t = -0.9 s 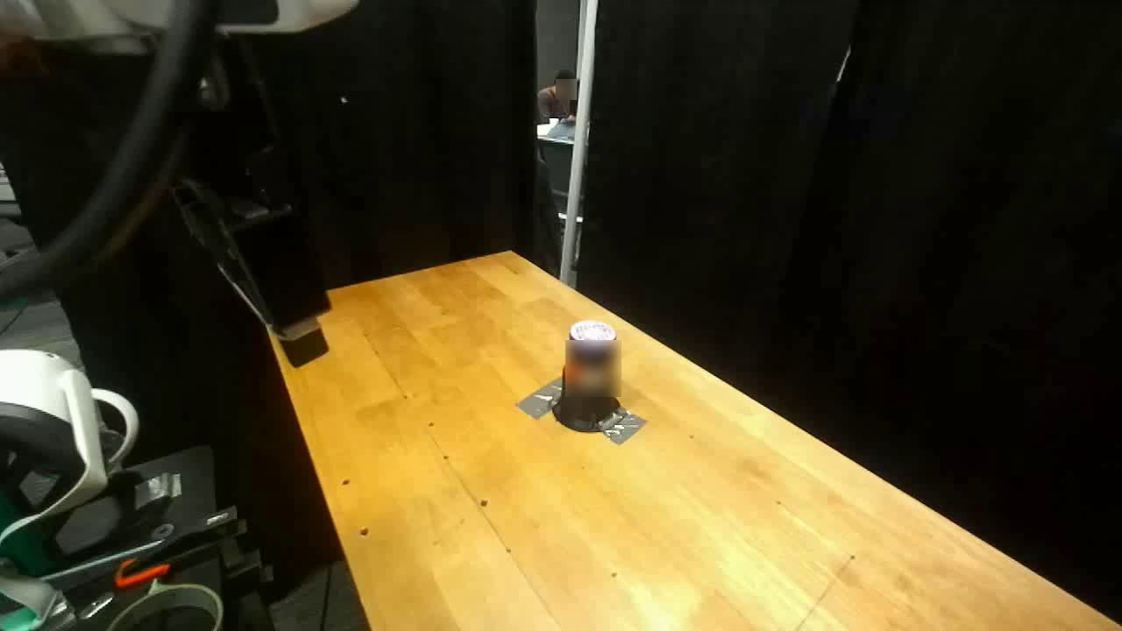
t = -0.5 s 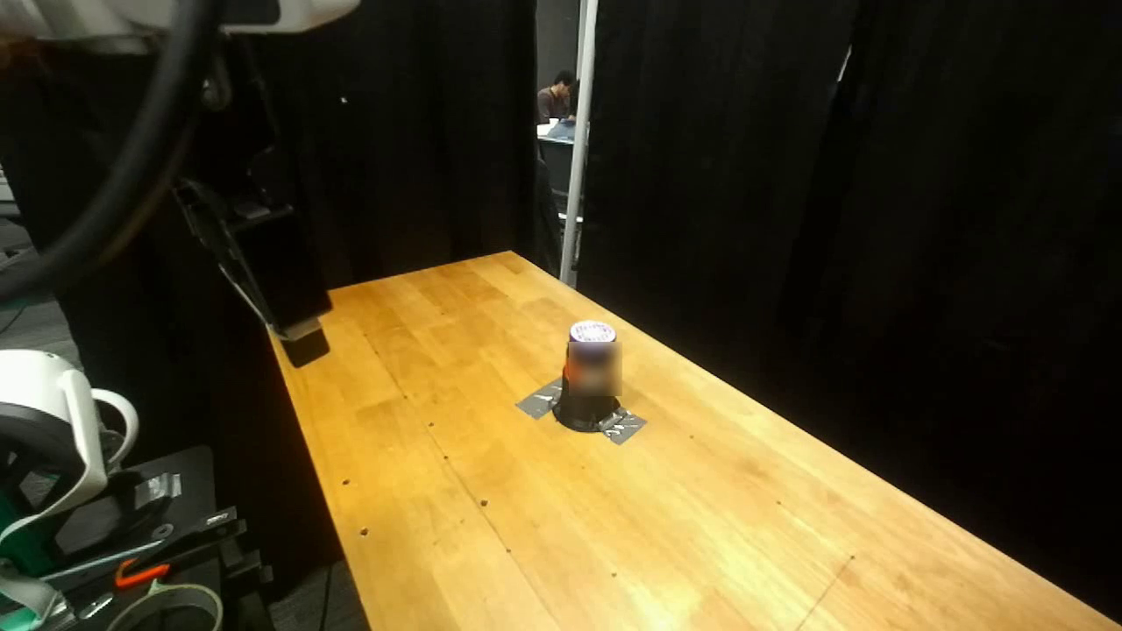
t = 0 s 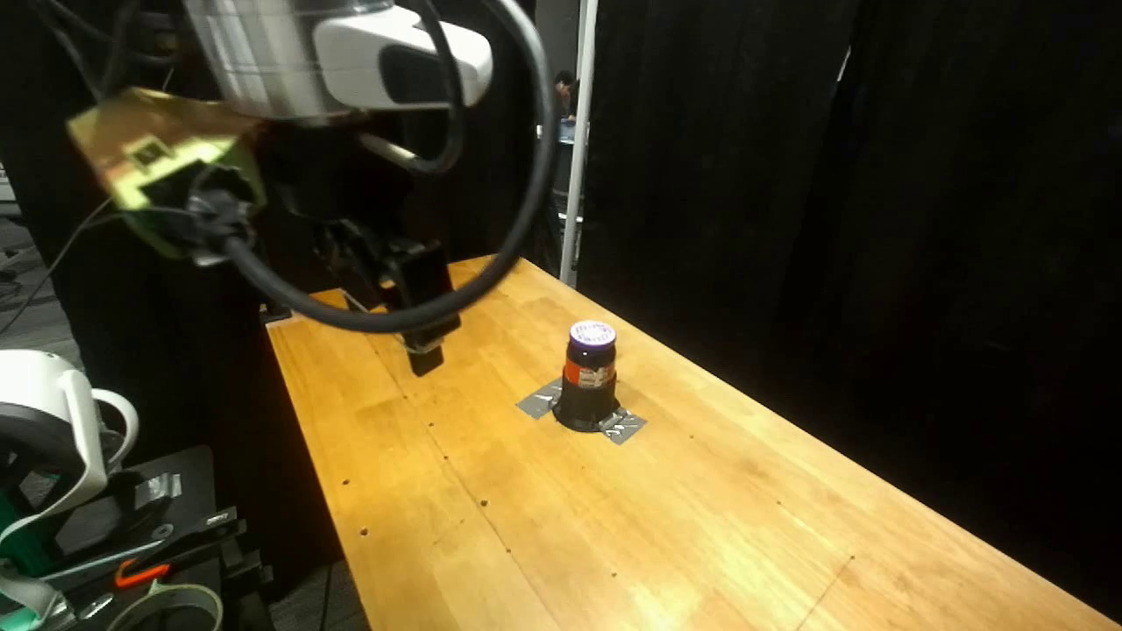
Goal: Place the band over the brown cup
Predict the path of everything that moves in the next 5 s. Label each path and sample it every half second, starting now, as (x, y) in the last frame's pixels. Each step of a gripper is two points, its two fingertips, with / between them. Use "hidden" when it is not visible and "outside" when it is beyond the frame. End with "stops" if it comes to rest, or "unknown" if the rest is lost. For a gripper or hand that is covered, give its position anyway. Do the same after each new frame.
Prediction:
thin rubber band: (400, 331) (513, 328) (584, 317) (619, 328) (635, 329) (617, 328) (596, 333) (588, 338) (570, 338) (558, 350) (562, 356)
gripper: (427, 367)/(367, 314) (542, 360)/(484, 317) (616, 336)/(561, 306) (650, 345)/(600, 319) (663, 350)/(613, 326) (642, 347)/(592, 321) (621, 356)/(572, 329) (614, 361)/(564, 337) (588, 363)/(538, 339) (561, 376)/(514, 351) (557, 383)/(511, 358)

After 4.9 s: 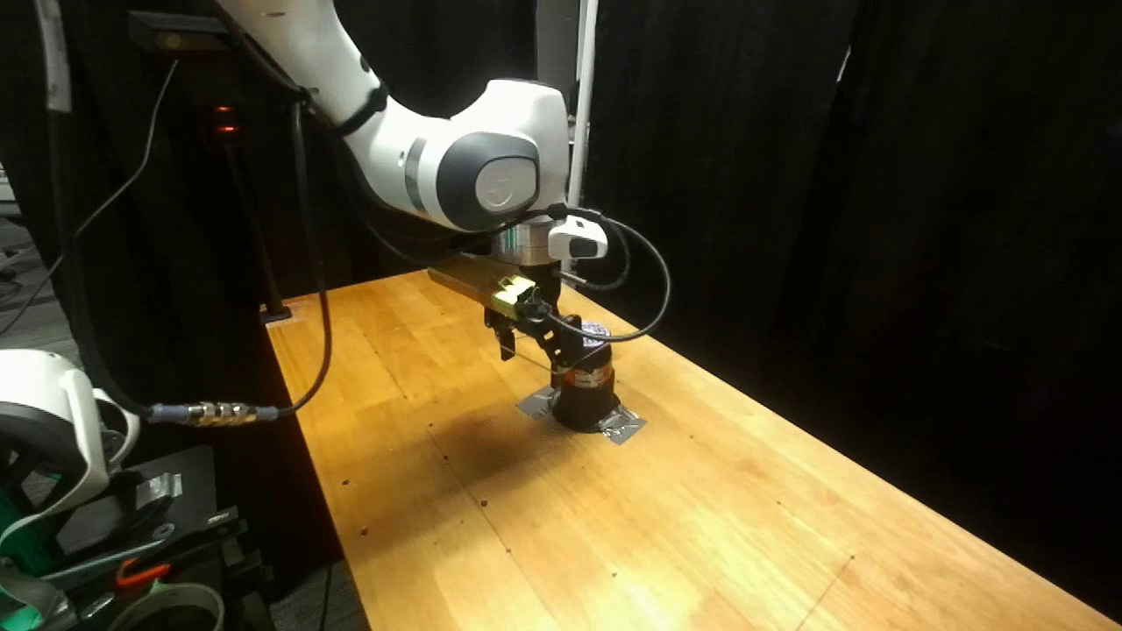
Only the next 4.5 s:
thin rubber band: (561, 356) (569, 357) (573, 358) (572, 358) (567, 358) (576, 356) (589, 353) stops
gripper: (555, 383)/(508, 358) (571, 379)/(524, 355) (565, 380)/(537, 366) (555, 376)/(549, 373) (530, 370)/(524, 367) (541, 346)/(535, 344) (539, 346)/(534, 345) (557, 369)/(540, 366) (611, 376)/(559, 364) (638, 381)/(575, 365)

